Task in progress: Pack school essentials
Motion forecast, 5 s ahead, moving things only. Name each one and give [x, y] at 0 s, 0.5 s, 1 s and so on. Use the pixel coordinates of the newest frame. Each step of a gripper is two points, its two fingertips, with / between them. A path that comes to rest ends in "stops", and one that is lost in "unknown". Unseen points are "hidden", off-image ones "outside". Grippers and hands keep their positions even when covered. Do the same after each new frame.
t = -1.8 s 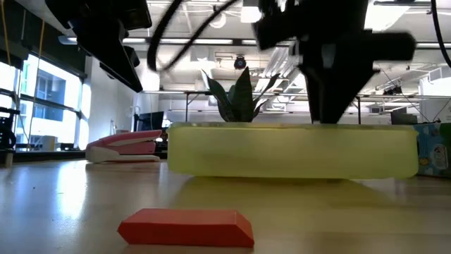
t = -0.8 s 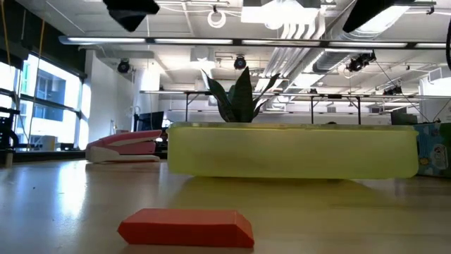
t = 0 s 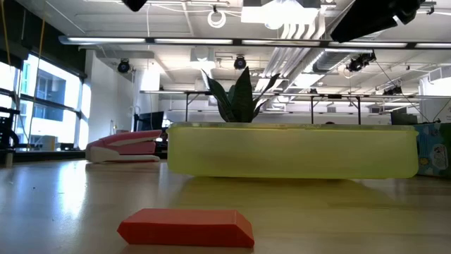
red eraser: [185, 228] [185, 228] [185, 228] [185, 228] [185, 228] [185, 228] [186, 228] [191, 226] [196, 225] stops
robot's left gripper: [169, 4]/outside [150, 74]/[126, 65] [143, 79]/[107, 69] [178, 110]/[145, 111] [204, 98]/[188, 95] [228, 127]/[219, 132] [237, 184]/[231, 205] [239, 207]/[236, 227] [231, 220]/[229, 226] [226, 224]/[223, 232] [223, 221]/[215, 236]
robot's right gripper: [332, 37]/[337, 40] [330, 35]/[336, 38] [332, 37]/[337, 42] [331, 34]/[336, 43] [327, 32]/[332, 40] [323, 35]/[328, 43] stops

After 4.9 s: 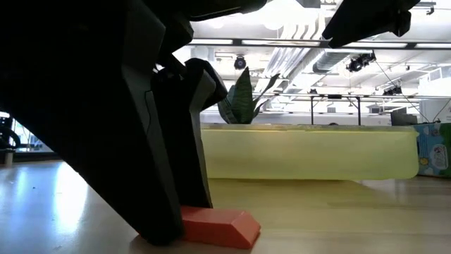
red eraser: [199, 226] [197, 225] [196, 225] [211, 191] [247, 129] [287, 84] [295, 113] hidden hidden hidden hidden
robot's left gripper: [226, 220]/[218, 236] [214, 226]/[209, 235] [219, 216]/[213, 227] [223, 195]/[217, 205] [270, 131]/[269, 136] [284, 93]/[286, 96] [283, 117]/[284, 118] [281, 118]/[285, 120] [257, 108]/[257, 109] [219, 111]/[215, 113] [171, 117]/[162, 119]
robot's right gripper: [324, 38]/[329, 46] [324, 38]/[329, 46] [324, 38]/[329, 46] [325, 38]/[330, 46] [325, 38]/[330, 47] [325, 39]/[330, 47] [325, 39]/[330, 47] [325, 39]/[330, 47] [323, 35]/[329, 43] [319, 24]/[325, 34] [321, 27]/[327, 37]

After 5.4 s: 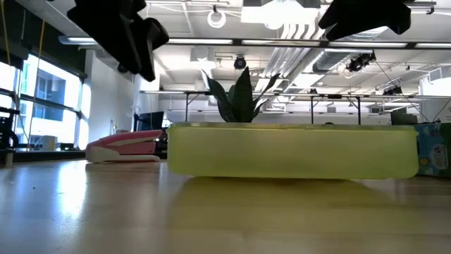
robot's left gripper: [163, 84]/[155, 81] [160, 70]/[150, 67] [165, 75]/[157, 73] [168, 81]/[161, 80] [171, 77]/[164, 76] [170, 78]/[162, 78] [169, 79]/[161, 79] [167, 81]/[159, 81] [165, 84]/[156, 84] [165, 88]/[157, 88] [166, 89]/[159, 89]
robot's right gripper: [319, 29]/[325, 39] [303, 50]/[312, 56] [337, 75]/[348, 78] [336, 91]/[352, 94] [334, 112]/[349, 114] [327, 139]/[342, 140] [328, 152]/[343, 153] [332, 164]/[347, 163] [335, 166]/[343, 166] [336, 165]/[342, 165] [332, 151]/[337, 151]

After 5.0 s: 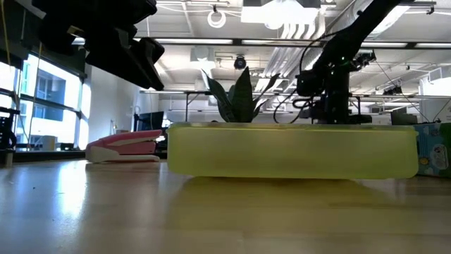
translucent yellow pencil case: [292, 150] [292, 150] [292, 150] [292, 150] [292, 150] [292, 150] [291, 158] [290, 166] stops
green-handled scissors: hidden [338, 111] [300, 66] [280, 57] [280, 73] [279, 85] [270, 135] [261, 180] stops
robot's left gripper: [166, 89]/[159, 89] [166, 89]/[159, 89] [166, 89]/[159, 89] [162, 93]/[156, 92] [163, 92]/[157, 91] [166, 89]/[161, 88] [167, 88]/[161, 87] [166, 89]/[161, 87] [166, 89]/[161, 88] [165, 76]/[159, 74] [151, 57]/[147, 55]
robot's right gripper: [332, 151]/[337, 151] [320, 105]/[325, 106] [288, 56]/[292, 60] [256, 35]/[257, 41] [259, 57]/[258, 63] [260, 75]/[257, 78] [268, 70]/[260, 77] [268, 58]/[263, 68] [317, 66]/[313, 74] [341, 83]/[340, 87] [327, 90]/[329, 91]

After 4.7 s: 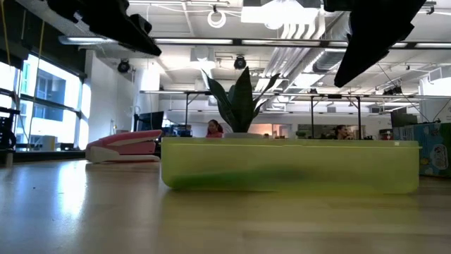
robot's left gripper: [161, 55]/[156, 53] [144, 65]/[141, 62] [128, 68]/[126, 64] [122, 76]/[121, 71] [122, 80]/[121, 76] stops
robot's right gripper: [335, 84]/[336, 86] [326, 93]/[328, 93] [324, 75]/[328, 79] [324, 68]/[328, 72] [351, 66]/[356, 72] [393, 59]/[404, 69] outside outside outside outside outside

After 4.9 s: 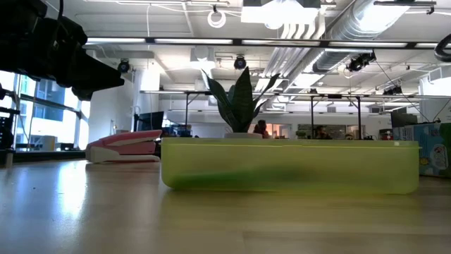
light blue eraser: hidden hidden hidden [414, 109] [319, 107] [306, 134] [328, 168] [337, 182] stops
robot's right gripper: outside outside outside [414, 120]/[440, 125] [323, 115]/[325, 114] [317, 148]/[306, 146] [343, 152]/[323, 148] [331, 128]/[330, 125] [366, 95]/[389, 95] [419, 111]/outside [446, 136]/outside

